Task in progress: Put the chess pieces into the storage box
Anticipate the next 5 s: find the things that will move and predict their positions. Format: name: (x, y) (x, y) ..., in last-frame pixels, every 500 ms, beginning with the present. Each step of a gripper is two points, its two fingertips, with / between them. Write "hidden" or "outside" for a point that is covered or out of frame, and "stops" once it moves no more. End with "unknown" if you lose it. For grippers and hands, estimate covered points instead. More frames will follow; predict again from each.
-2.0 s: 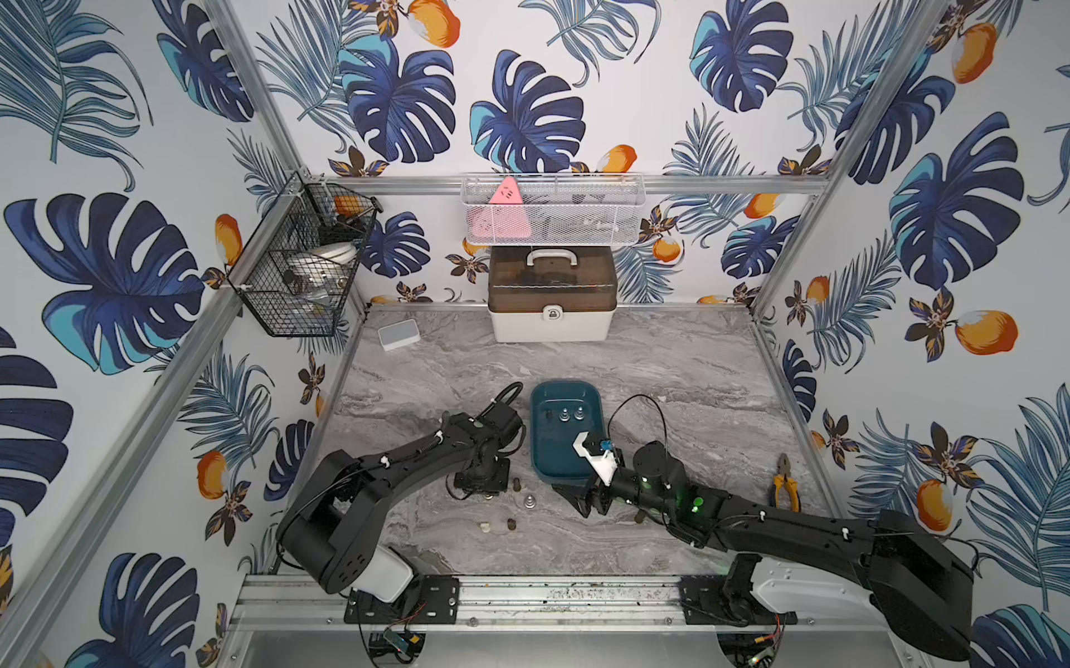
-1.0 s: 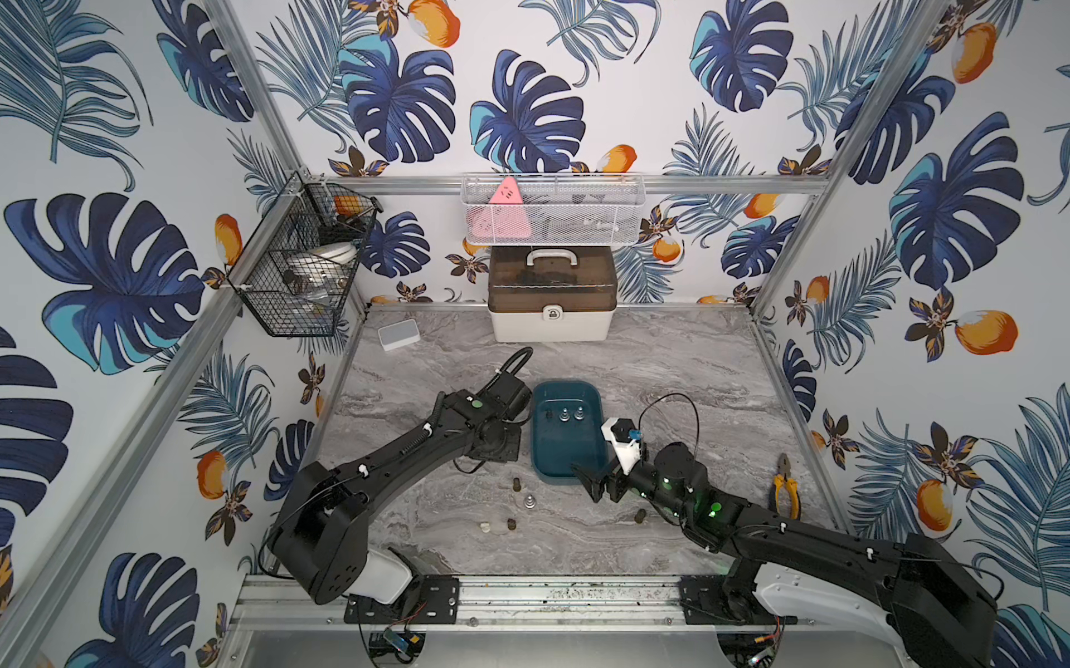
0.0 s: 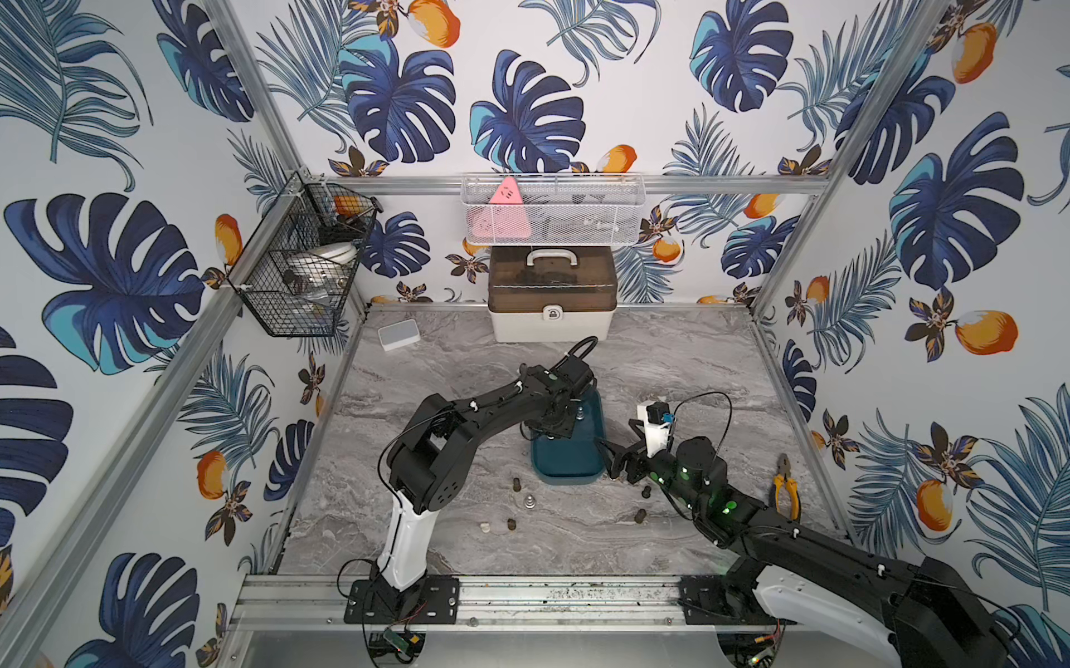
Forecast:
robot's left gripper: (550, 428)/(555, 429) (549, 424)/(555, 426) (547, 424)/(556, 427) (547, 412)/(560, 416) (533, 413)/(550, 421) (526, 433)/(542, 445) (530, 434)/(546, 448) (530, 434)/(545, 447) (529, 433)/(544, 446) stops
robot's right gripper: (596, 439)/(629, 423) (596, 440)/(629, 423) (597, 440)/(629, 423) (605, 420)/(639, 411) (633, 409)/(664, 414) (640, 439)/(667, 442) (638, 449)/(652, 451) (642, 454)/(649, 454) (644, 444)/(648, 444) (609, 415)/(614, 415) (567, 426)/(571, 425)

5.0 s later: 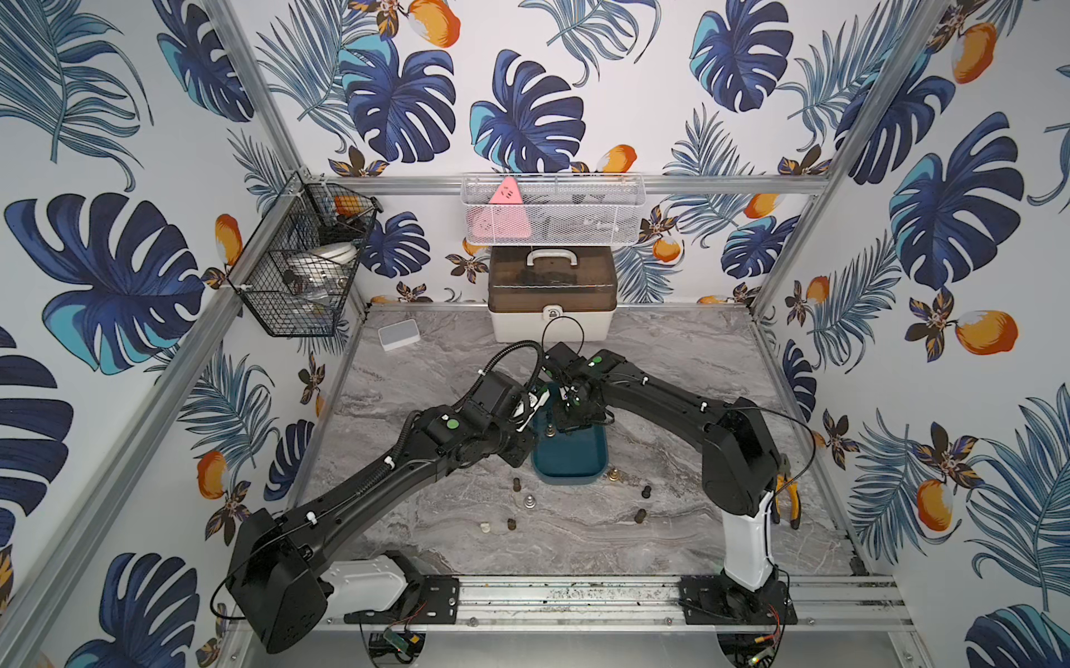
robot's left gripper: (521, 431)/(537, 443) (519, 429)/(535, 441) (517, 428)/(534, 440) (517, 429)/(533, 440) (517, 429)/(533, 440) (516, 430)/(533, 441) (516, 430)/(532, 441) (527, 429)/(544, 442) (569, 458)/(586, 483) stops
robot's right gripper: (567, 426)/(571, 425) (566, 428)/(570, 427) (563, 423)/(567, 422) (565, 423)/(568, 422) (566, 425)/(570, 424) (565, 425)/(570, 424) (557, 419)/(571, 416) (610, 422)/(630, 423) (644, 468)/(665, 469) (641, 488)/(658, 488) (640, 491)/(651, 491)

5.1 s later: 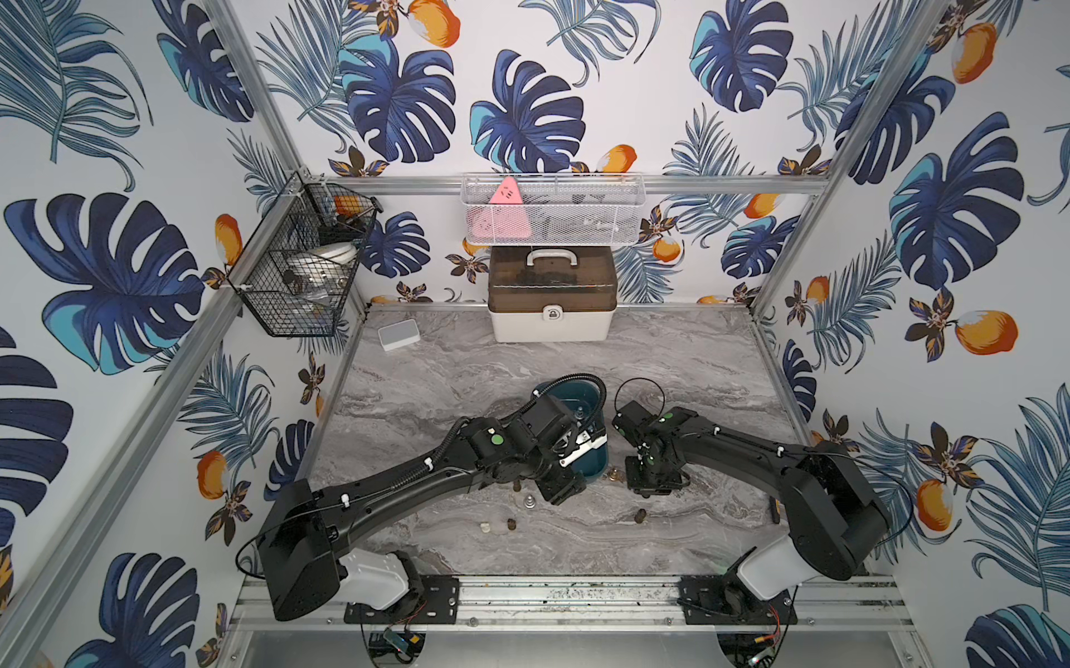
dark chess piece: (645, 491) (645, 491) (645, 491) (644, 486) hidden hidden hidden hidden hidden hidden (582, 429)
robot's left gripper: (568, 463)/(584, 489) (566, 462)/(582, 488) (566, 463)/(582, 489) (564, 461)/(581, 487) (531, 423)/(552, 438) (525, 419)/(547, 434) (523, 421)/(546, 435) (523, 421)/(546, 435) (523, 421)/(546, 436) (521, 421)/(544, 435) (493, 441)/(517, 446)
robot's right gripper: (641, 492)/(651, 492) (642, 491)/(648, 491) (642, 489)/(649, 489) (641, 482)/(647, 482) (608, 429)/(613, 429) (579, 423)/(584, 422) (579, 425)/(584, 424) (579, 425)/(583, 424) (578, 426)/(586, 425) (574, 414)/(589, 412) (575, 438)/(595, 429)

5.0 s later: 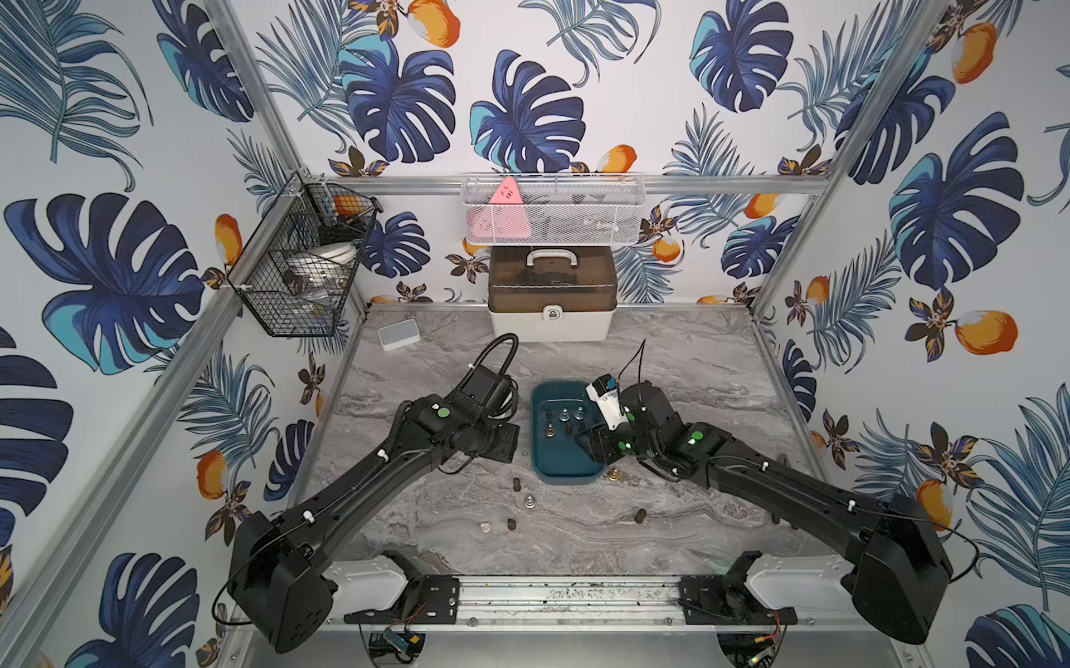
robot's left gripper: (493, 441)/(517, 446) (497, 471)/(515, 476) (507, 474)/(525, 479) (509, 477)/(524, 481) (512, 477)/(521, 480) (513, 479)/(521, 481) (511, 479)/(521, 482) (510, 482)/(520, 485) (511, 478)/(517, 480) (536, 433)/(542, 435) (552, 437)/(557, 439)
robot's right gripper: (575, 438)/(595, 429) (576, 461)/(591, 445) (575, 466)/(588, 446) (574, 466)/(588, 446) (573, 467)/(587, 446) (572, 466)/(587, 445) (572, 466)/(587, 445) (572, 466)/(587, 444) (572, 465)/(588, 444) (589, 454)/(609, 436) (589, 451)/(610, 434)

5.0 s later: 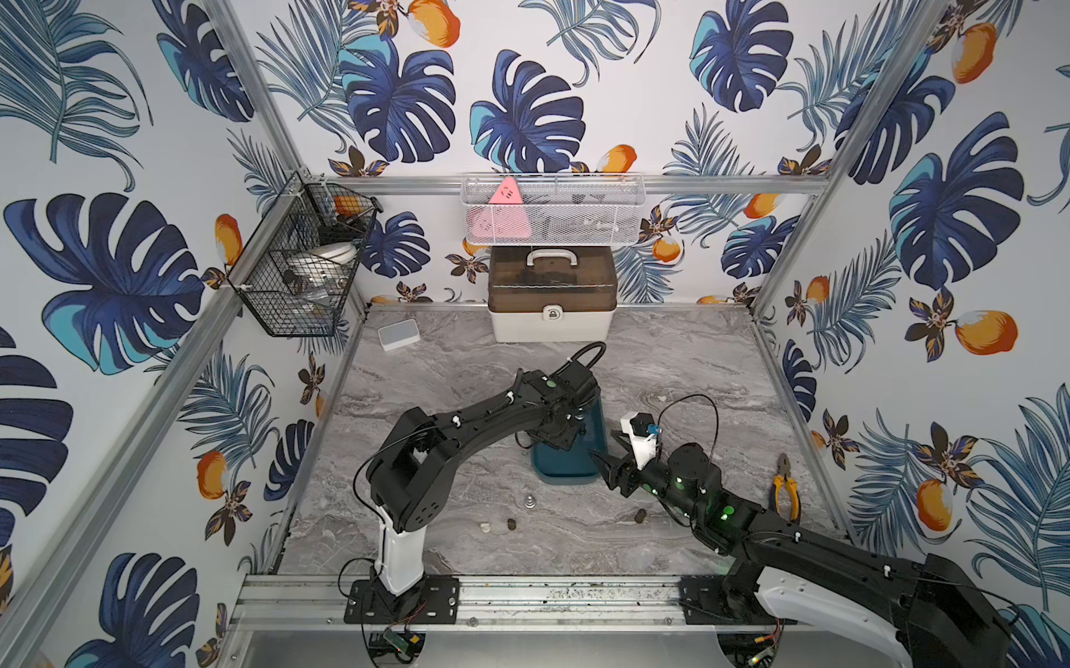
robot's left gripper: (552, 437)/(557, 439) (550, 437)/(555, 440) (549, 436)/(554, 438) (550, 435)/(555, 438) (549, 435)/(556, 439) (548, 430)/(559, 435) (540, 408)/(560, 416) (515, 453)/(535, 465) stops
robot's right gripper: (589, 451)/(610, 434) (592, 450)/(613, 433) (592, 451)/(614, 433) (591, 451)/(613, 433) (591, 451)/(613, 433) (590, 451)/(611, 434) (599, 416)/(629, 406) (630, 456)/(649, 457) (620, 465)/(636, 465) (611, 464)/(625, 464) (611, 467)/(623, 467)

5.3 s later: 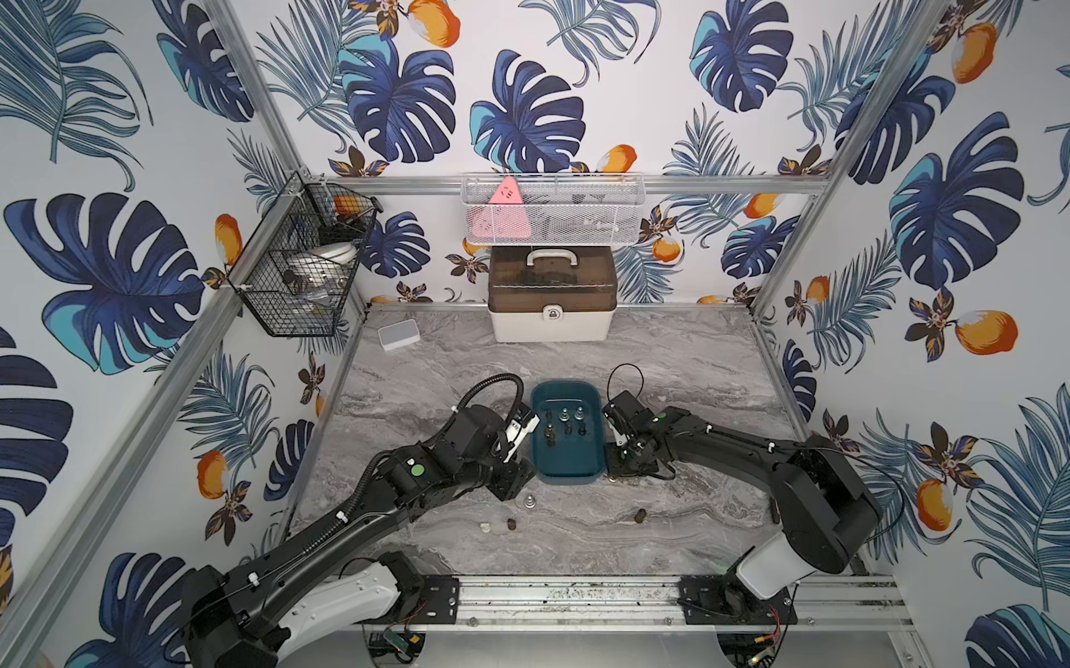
gold chess piece: (615, 476) (615, 476) hidden hidden hidden hidden (567, 446) stops
robot's left gripper: (516, 455)/(536, 471) (516, 455)/(536, 471) (514, 452)/(534, 468) (508, 447)/(529, 462) (507, 446)/(528, 461) (507, 446)/(528, 461) (507, 446)/(528, 461) (508, 446)/(529, 461) (536, 456)/(555, 476) (552, 484)/(567, 508) (552, 487)/(567, 511)
robot's right gripper: (609, 471)/(621, 471) (611, 471)/(618, 471) (615, 432)/(621, 432) (569, 436)/(575, 434) (565, 441)/(570, 439) (565, 441)/(570, 439) (562, 442)/(572, 438) (563, 428)/(579, 422) (623, 471)/(645, 468) (642, 508)/(661, 507) (631, 511)/(648, 509)

